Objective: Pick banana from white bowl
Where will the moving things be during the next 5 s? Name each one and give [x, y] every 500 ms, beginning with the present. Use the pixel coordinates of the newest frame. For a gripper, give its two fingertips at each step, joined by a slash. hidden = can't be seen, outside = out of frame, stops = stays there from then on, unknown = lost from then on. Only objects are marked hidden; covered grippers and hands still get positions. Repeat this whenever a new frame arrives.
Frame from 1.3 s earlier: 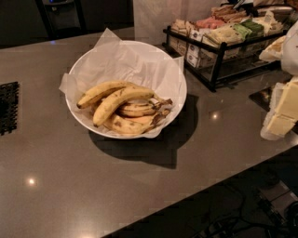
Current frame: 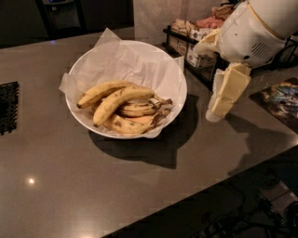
long yellow banana: [123, 99] [123, 99] [123, 99] [123, 99] [123, 99] [123, 100] [122, 101] [121, 105] [122, 108] [121, 102] [120, 97]
robot gripper: [194, 50]/[212, 119] [162, 50]/[186, 116] [141, 61]/[167, 119] [125, 78]/[151, 127] [119, 83]/[145, 129] [119, 85]/[139, 126] [119, 89]/[136, 125] [120, 95]/[131, 119] [121, 99]/[129, 115] [121, 89]/[130, 109] [118, 79]/[128, 104]

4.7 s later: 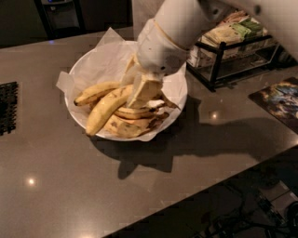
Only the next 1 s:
long yellow banana: [121, 100] [117, 95] [109, 92]
robot gripper: [122, 86]/[130, 107] [115, 77]/[125, 103] [105, 70]/[119, 101]

